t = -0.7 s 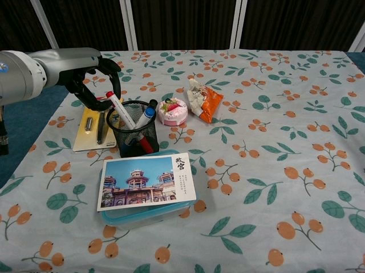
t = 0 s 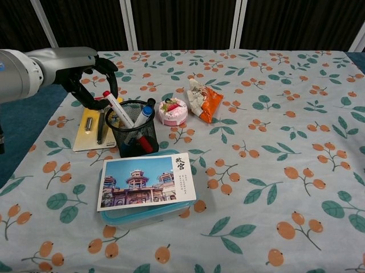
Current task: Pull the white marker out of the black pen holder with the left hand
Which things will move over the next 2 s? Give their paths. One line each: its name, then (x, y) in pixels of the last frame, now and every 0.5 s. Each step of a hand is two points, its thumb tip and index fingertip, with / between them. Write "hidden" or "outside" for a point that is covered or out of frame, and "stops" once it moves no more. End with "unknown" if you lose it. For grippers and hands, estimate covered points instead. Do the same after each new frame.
white marker with red cap: (128, 122) (128, 122) (119, 96) (65, 69) (63, 104)
left robot hand: (108, 102)/(115, 97) (109, 102)/(116, 97) (100, 74)/(107, 69) (38, 45)/(44, 38) (37, 81)/(45, 76)

